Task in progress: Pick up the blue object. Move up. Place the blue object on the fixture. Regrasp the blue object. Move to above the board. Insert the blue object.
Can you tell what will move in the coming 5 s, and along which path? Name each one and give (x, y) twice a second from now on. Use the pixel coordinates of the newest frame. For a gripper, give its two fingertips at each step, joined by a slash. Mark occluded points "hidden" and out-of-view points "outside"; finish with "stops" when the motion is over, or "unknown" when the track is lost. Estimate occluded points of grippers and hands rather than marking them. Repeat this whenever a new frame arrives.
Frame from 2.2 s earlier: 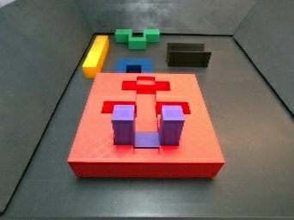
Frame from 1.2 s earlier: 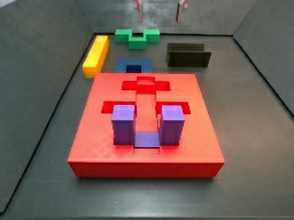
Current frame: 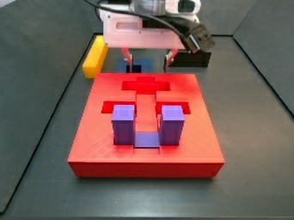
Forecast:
blue U-shaped block: (134, 70) (135, 70) (137, 70) (138, 69) (139, 67) (141, 62) (143, 55) (149, 45) (162, 28) (173, 15) (185, 12)
gripper: (164, 71)/(133, 71) (168, 78)/(137, 77) (160, 81)/(141, 81) (158, 80)/(144, 80) (161, 77)/(147, 77) (162, 76)/(148, 76) (164, 60)/(149, 60) (169, 53)/(154, 53) (184, 34)/(169, 35) (193, 18)/(178, 17) (209, 13)/(193, 12)

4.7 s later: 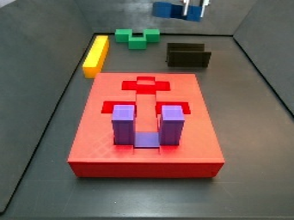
blue U-shaped block: (177, 11) (191, 12) (199, 16) (201, 20) (198, 26) (192, 33) (194, 39) (193, 41) (192, 43) (191, 47) (191, 47)
gripper: (199, 16)/(184, 14) (214, 11)/(198, 12) (223, 7)/(207, 10) (228, 11)/(212, 12) (221, 21)/(207, 22) (214, 28)/(201, 28) (215, 35)/(202, 35) (215, 37)/(202, 37) (220, 38)/(195, 39) (225, 34)/(195, 36) (230, 23)/(199, 25)

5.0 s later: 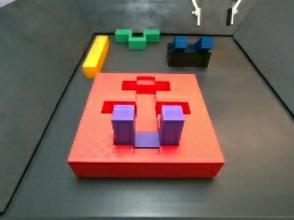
gripper: (230, 23)/(199, 25) (232, 22)/(202, 26) (237, 19)/(206, 24) (242, 23)/(209, 26) (237, 30)/(205, 31) (226, 37)/(196, 36) (221, 40)/(192, 39) (219, 45)/(190, 44) (218, 46)/(189, 45) (212, 45)/(194, 45) (210, 44)/(197, 44)

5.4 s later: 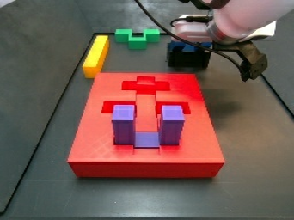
blue U-shaped block: (190, 46) (194, 33) (199, 11) hidden hidden hidden hidden hidden (154, 18) (157, 43) (146, 59)
gripper: (209, 44)/(196, 43) (209, 45)/(196, 45) (219, 14)/(205, 14) outside outside outside outside outside (190, 3)/(165, 2) (188, 33)/(166, 32) (176, 50)/(155, 49)

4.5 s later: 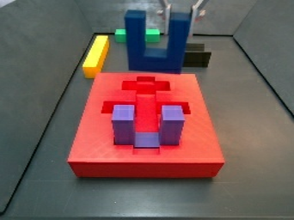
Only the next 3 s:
blue U-shaped block: (157, 43) (146, 59) (145, 61) (145, 63) (147, 67) (147, 75) (147, 81)
gripper: (188, 33)/(166, 32) (176, 50)/(155, 49) (173, 53)/(153, 53) (175, 55)/(155, 55) (176, 57)/(157, 56) (175, 70)/(157, 69) (174, 74)/(156, 73)

